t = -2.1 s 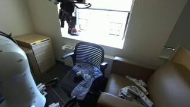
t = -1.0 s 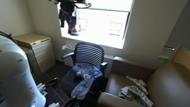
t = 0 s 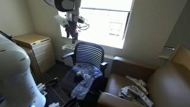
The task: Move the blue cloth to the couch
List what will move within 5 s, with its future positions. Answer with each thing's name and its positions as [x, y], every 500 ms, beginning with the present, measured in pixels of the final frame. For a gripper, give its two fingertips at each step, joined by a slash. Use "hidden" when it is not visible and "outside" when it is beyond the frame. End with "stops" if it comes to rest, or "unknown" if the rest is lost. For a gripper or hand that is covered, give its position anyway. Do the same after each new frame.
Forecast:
robot gripper: [68, 37]/[73, 43] [72, 45]/[76, 51] [75, 53]/[79, 58] [78, 60]/[81, 65] [77, 68]/[80, 73] [79, 70]/[81, 75] [77, 73]/[79, 78] [78, 74]/[80, 79] [79, 75]/[82, 80] [82, 77]/[84, 81] [84, 79]/[86, 82]

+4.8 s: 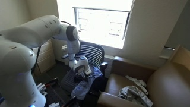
blue cloth: [86, 80] [86, 81] [86, 80] [90, 72] [95, 63] [101, 55] [107, 51] [132, 58] [136, 61] [147, 72] [142, 77]
robot gripper: [84, 78]/[86, 82] [85, 81]/[86, 82] [88, 78]/[88, 80] [92, 64]/[92, 65] [97, 49]/[98, 49] [103, 38]/[104, 38] [111, 32]/[112, 33] [135, 33]/[137, 33] [147, 34]/[148, 34] [151, 41]/[152, 41] [147, 50]/[148, 50]

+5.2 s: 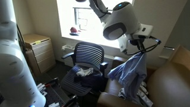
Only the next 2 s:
blue cloth: [131, 74] [138, 79] [137, 75] [143, 81] [146, 99]
robot gripper: [143, 53]/[144, 53] [144, 52]/[145, 53] [147, 50]/[148, 51] [154, 57]/[155, 58] [165, 73]/[170, 77]

